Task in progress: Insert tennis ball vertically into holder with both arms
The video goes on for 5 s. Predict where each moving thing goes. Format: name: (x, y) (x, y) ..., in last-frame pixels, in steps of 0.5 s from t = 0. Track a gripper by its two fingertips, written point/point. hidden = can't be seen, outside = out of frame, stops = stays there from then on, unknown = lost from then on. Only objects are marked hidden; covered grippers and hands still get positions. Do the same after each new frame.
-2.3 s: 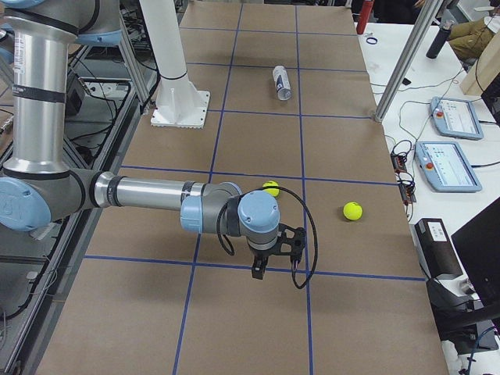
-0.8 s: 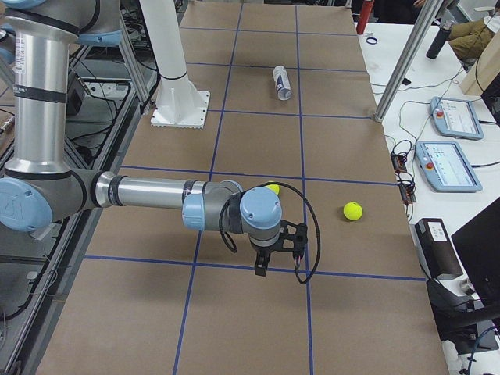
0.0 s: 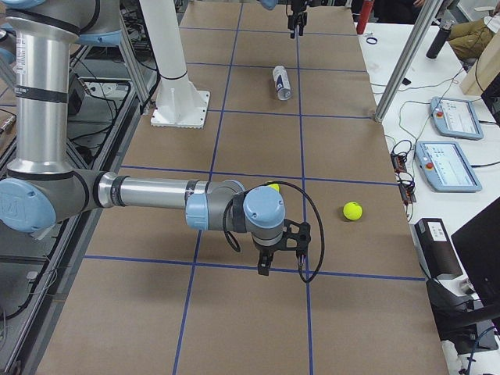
robot's left gripper: (299, 36)/(291, 38) (300, 51)/(288, 55) (295, 65)/(281, 69) (292, 77)/(276, 82) (289, 83)/(274, 88) (290, 84)/(274, 88) (290, 86)/(275, 90) (290, 89)/(275, 93) stops
robot's right gripper: (273, 238)/(267, 267) (273, 237)/(268, 266) (275, 235)/(269, 264) (275, 231)/(270, 260) (276, 230)/(271, 259) stops

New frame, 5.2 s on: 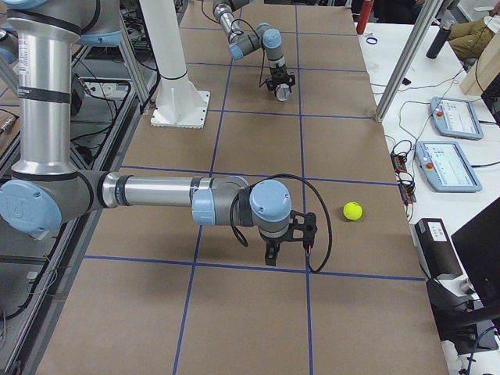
clear tennis ball can: (281, 85) (285, 73) (289, 64) (291, 63) (291, 68) (290, 76) (290, 78) (288, 80) (287, 82) stops
robot's left gripper: (289, 92)/(276, 95) (295, 76)/(282, 81) (303, 55)/(290, 64) (304, 47)/(293, 54) (305, 48)/(295, 53) (299, 56)/(289, 61) (298, 57)/(288, 62) (296, 61)/(286, 65) (295, 63)/(285, 67) (294, 65)/(284, 69) (294, 67)/(284, 72)

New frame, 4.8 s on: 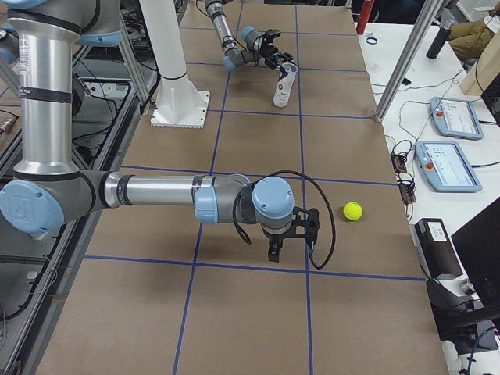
robot's left gripper: (294, 67)/(284, 71) (294, 66)/(283, 71) (295, 65)/(282, 70) (294, 62)/(281, 66) (292, 55)/(278, 59) (286, 42)/(273, 46) (284, 45)/(271, 50) (282, 55)/(270, 61) (280, 72)/(268, 77) (280, 78)/(268, 83) (281, 80)/(268, 85)
robot's right gripper: (281, 224)/(277, 253) (281, 224)/(277, 252) (281, 223)/(277, 252) (281, 224)/(277, 253) (282, 222)/(279, 251) (286, 212)/(284, 240) (286, 199)/(288, 224) (288, 178)/(286, 200) (283, 165)/(282, 185) (280, 164)/(281, 182) (280, 167)/(281, 185)

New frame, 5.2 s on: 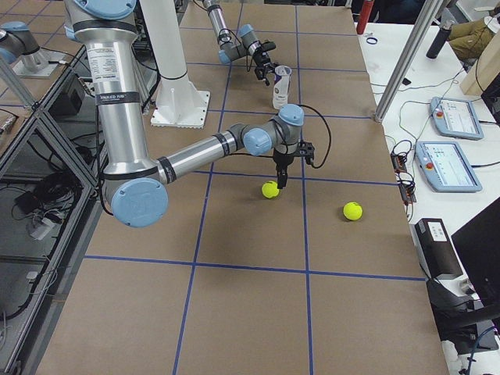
yellow tennis ball: (270, 189) (270, 189) (270, 189) (271, 187) (279, 176) (286, 164) (292, 153) (294, 143) (295, 134) (296, 128) (297, 126)
robot's left gripper: (281, 80)/(268, 85) (281, 80)/(268, 85) (281, 80)/(268, 85) (281, 80)/(268, 86) (281, 80)/(269, 86) (281, 81)/(269, 87) (280, 85)/(267, 90) (283, 85)/(271, 90) (282, 87)/(271, 93) stops
robot's right gripper: (278, 171)/(280, 188) (273, 175)/(274, 192) (270, 179)/(273, 195) (271, 181)/(274, 196) (272, 183)/(275, 194) (284, 166)/(287, 178) (295, 146)/(297, 158) (297, 134)/(299, 146) (298, 126)/(300, 139) (298, 122)/(301, 135) (299, 119)/(301, 132)

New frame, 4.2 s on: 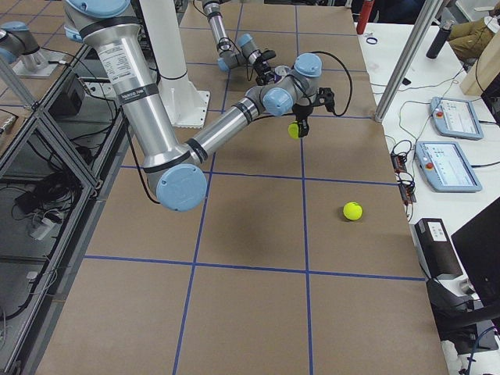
yellow tennis ball: (296, 130) (297, 127) (297, 124) (297, 120) (296, 111) (295, 103) (294, 95) (292, 79) (290, 64) stops
robot's left gripper: (282, 88)/(270, 93) (282, 89)/(270, 95) (283, 91)/(271, 98) (284, 93)/(272, 99) (285, 93)/(274, 99) (286, 93)/(275, 100) (287, 95)/(276, 102) stops
robot's right gripper: (298, 123)/(301, 136) (298, 121)/(301, 134) (299, 117)/(301, 130) (300, 113)/(302, 127) (299, 104)/(300, 118) (298, 96)/(299, 110) (297, 88)/(298, 101) (297, 79)/(297, 93) (293, 58)/(292, 71) stops

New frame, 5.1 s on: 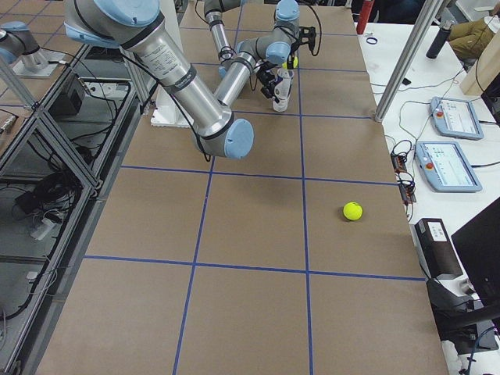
yellow tennis ball: (290, 61) (289, 65) (288, 68) (286, 73) (284, 83) (283, 94) (281, 101) (281, 101) hidden hidden hidden
robot's right gripper: (291, 56)/(291, 68) (291, 57)/(291, 70) (291, 53)/(291, 71) (291, 49)/(291, 67) (292, 57)/(292, 59) (291, 66)/(291, 66) (291, 65)/(291, 65) (316, 70)/(316, 70) (341, 110)/(344, 124) (350, 165)/(359, 183) (347, 187)/(358, 205)

